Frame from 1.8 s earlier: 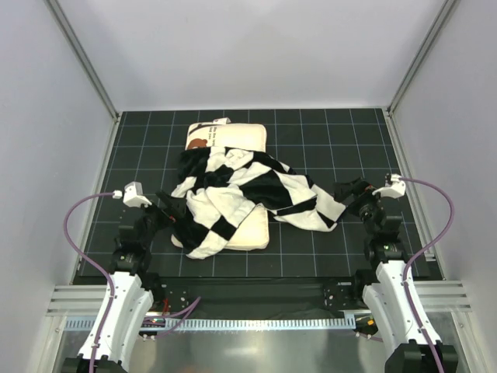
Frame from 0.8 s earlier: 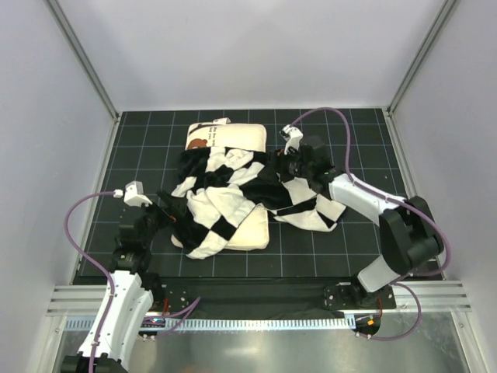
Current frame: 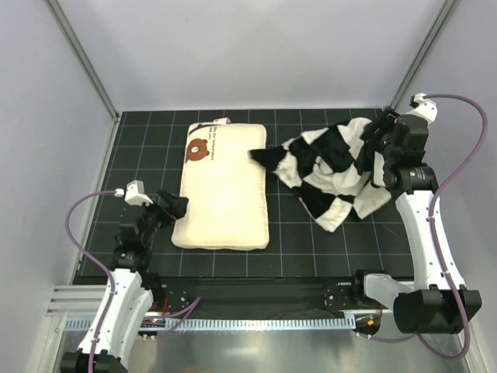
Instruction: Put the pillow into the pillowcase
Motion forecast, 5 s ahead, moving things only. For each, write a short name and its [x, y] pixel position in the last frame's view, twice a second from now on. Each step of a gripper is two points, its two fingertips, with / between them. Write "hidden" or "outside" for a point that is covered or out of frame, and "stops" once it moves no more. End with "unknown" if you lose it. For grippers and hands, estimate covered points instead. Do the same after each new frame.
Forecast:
cream pillow with bear print: [223, 187] [223, 187] [210, 180] [198, 174] [198, 174] [198, 174] [199, 174] [192, 168] [186, 162] stops
black and white checkered pillowcase: [332, 169] [344, 174] [348, 176] [348, 176] [348, 176] [346, 175] [330, 173] [324, 173] [320, 174] stops
robot's left gripper: [167, 208]/[186, 198] [174, 214]/[191, 203] [195, 187]/[195, 187] [145, 173]/[155, 153] [180, 188]/[198, 175] [203, 204]/[225, 197] [217, 206]/[240, 200] [204, 195]/[220, 181] [178, 184]/[192, 169] [187, 184]/[201, 168] [189, 187]/[205, 172]
robot's right gripper: [366, 126]/[382, 134] [305, 146]/[327, 150] [296, 165]/[317, 169] [292, 160]/[315, 164] [283, 159]/[305, 159] [276, 154]/[277, 153] [260, 130]/[261, 130] [259, 135]/[260, 135] [241, 120]/[259, 117] [283, 191]/[302, 191] [295, 218]/[314, 220]

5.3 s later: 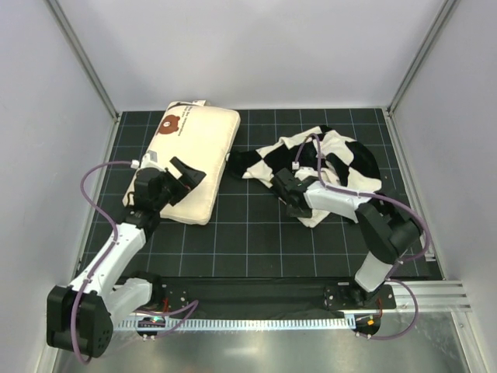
cream pillow with bear print: [186, 162] [186, 162] [186, 162] [186, 162] [184, 162] [179, 160] [175, 159] [175, 159] [175, 159] [175, 159] [157, 165]
black and white checkered pillowcase: [318, 172] [313, 175] [303, 188] [298, 189] [292, 189] [278, 190] [273, 192] stops
robot's left gripper: [188, 188]/[204, 173] [185, 191]/[202, 177] [200, 198]/[220, 187] [228, 220]/[252, 215] [250, 219]/[250, 219] [195, 200]/[195, 200] [193, 212]/[198, 208] [168, 201]/[191, 187] [178, 159]/[203, 150] [220, 128]/[243, 136] [203, 138]/[203, 138]
robot's right gripper: [296, 214]/[305, 215] [261, 237]/[262, 237] [230, 239]/[250, 227] [281, 204]/[302, 203] [312, 200]/[332, 207] [327, 198]/[347, 211] [333, 206]/[345, 215] [320, 187]/[341, 197] [284, 170]/[305, 172] [283, 166]/[305, 168] [283, 165]/[305, 167]

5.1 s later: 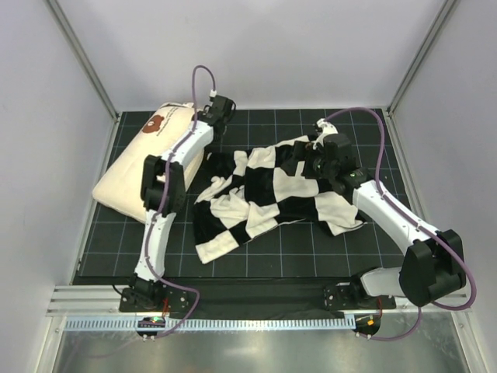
cream pillow with bear print: [155, 166] [152, 175] [150, 189] [149, 190] [149, 190] [146, 190] [144, 190] [154, 193] [177, 198] [171, 199] [149, 191]
robot's left gripper: [199, 138]/[200, 138] [184, 148]/[184, 148] [185, 175]/[186, 175] [185, 179]/[186, 179] [186, 180]/[187, 180] [179, 178]/[180, 178] [177, 177]/[178, 177] [189, 179]/[189, 179] [227, 194]/[227, 195] [205, 186]/[206, 186] [189, 174]/[190, 174]
robot's right gripper: [283, 166]/[304, 167] [273, 177]/[292, 176] [252, 170]/[270, 172] [240, 171]/[255, 172] [243, 163]/[250, 164] [239, 164]/[257, 164] [254, 161]/[267, 160] [265, 160]/[265, 160] [264, 156]/[265, 156] [254, 161]/[269, 161] [246, 159]/[264, 156]

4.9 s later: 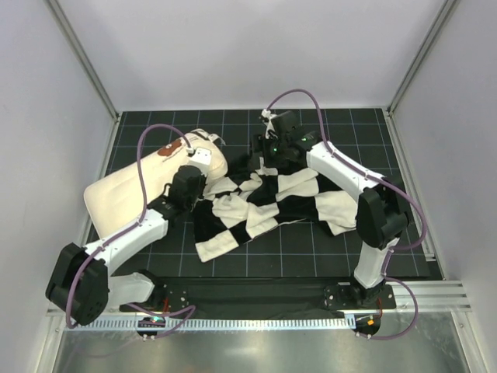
cream pillow with bear print: [151, 193] [143, 187] [143, 187] [143, 187] [143, 187] [143, 187] [145, 191] [148, 194] [164, 197] [183, 200] [185, 200]
robot's left gripper: [195, 178]/[195, 178] [183, 171]/[184, 171] [184, 172]/[184, 172] [182, 172]/[183, 172] [182, 173]/[183, 173] [183, 173]/[183, 173] [187, 181]/[188, 181] [191, 183]/[191, 184] [203, 186]/[203, 186] [225, 201]/[225, 202] [211, 192]/[234, 209]
robot's right gripper: [248, 168]/[266, 166] [241, 149]/[260, 145] [248, 168]/[258, 165] [236, 150]/[236, 150] [213, 118]/[228, 115] [228, 131]/[245, 128] [245, 184]/[262, 181] [252, 184]/[269, 181] [261, 179]/[261, 179] [264, 169]/[264, 169] [270, 171]/[270, 171]

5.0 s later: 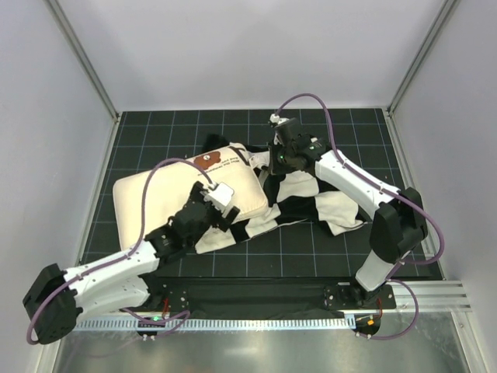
cream pillow with bear print: [186, 200] [186, 200] [186, 200] [185, 201] [184, 204] [183, 207] [197, 206] [207, 202] stops
black and white checkered pillowcase: [279, 191] [279, 191] [279, 191] [279, 191] [282, 191] [284, 191] [289, 190] [294, 186] stops
robot's left gripper: [209, 190]/[232, 207] [216, 162]/[246, 163] [221, 184]/[242, 180] [226, 170]/[227, 170] [217, 166]/[218, 166] [233, 190]/[233, 190] [246, 198]/[246, 198] [257, 172]/[257, 172] [247, 164]/[249, 165] [244, 172]/[262, 182] [252, 184]/[267, 192]
robot's right gripper: [270, 171]/[270, 171] [269, 171]/[269, 171] [269, 171]/[269, 171] [269, 171]/[270, 171] [269, 171]/[270, 171] [265, 154]/[266, 154] [259, 161]/[260, 161] [265, 171]/[265, 171] [269, 177]/[282, 175] [288, 191]/[298, 189] [288, 186]/[298, 186]

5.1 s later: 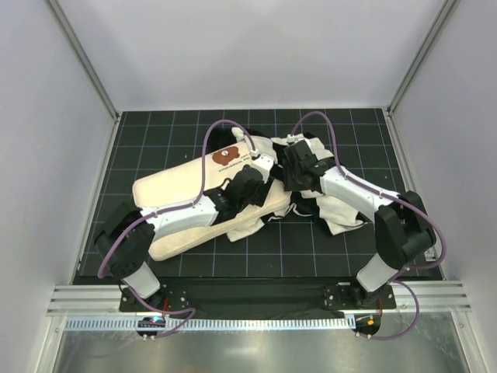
cream pillow with bear print: [207, 200] [207, 200] [207, 198] [207, 196] [207, 196] [207, 196] [215, 193] [238, 187] [252, 185] stops
black and white checkered pillowcase: [294, 185] [294, 185] [294, 183] [295, 182] [296, 182] [296, 182] [298, 182] [310, 178] [326, 173] stops
robot's left gripper: [253, 185]/[265, 191] [249, 186]/[257, 189] [247, 178]/[254, 180] [242, 180]/[255, 184] [182, 194]/[207, 187] [134, 216]/[155, 195] [149, 214]/[161, 203] [189, 187]/[201, 182] [194, 188]/[213, 181] [145, 191]/[161, 170] [144, 196]/[159, 174]
robot's right gripper: [287, 186]/[298, 186] [287, 187]/[287, 187] [284, 201]/[285, 201] [272, 206]/[279, 205] [261, 179]/[279, 175] [252, 160]/[263, 158] [246, 164]/[247, 164] [248, 155]/[249, 155] [242, 193]/[264, 181] [203, 214]/[223, 200] [214, 202]/[214, 202]

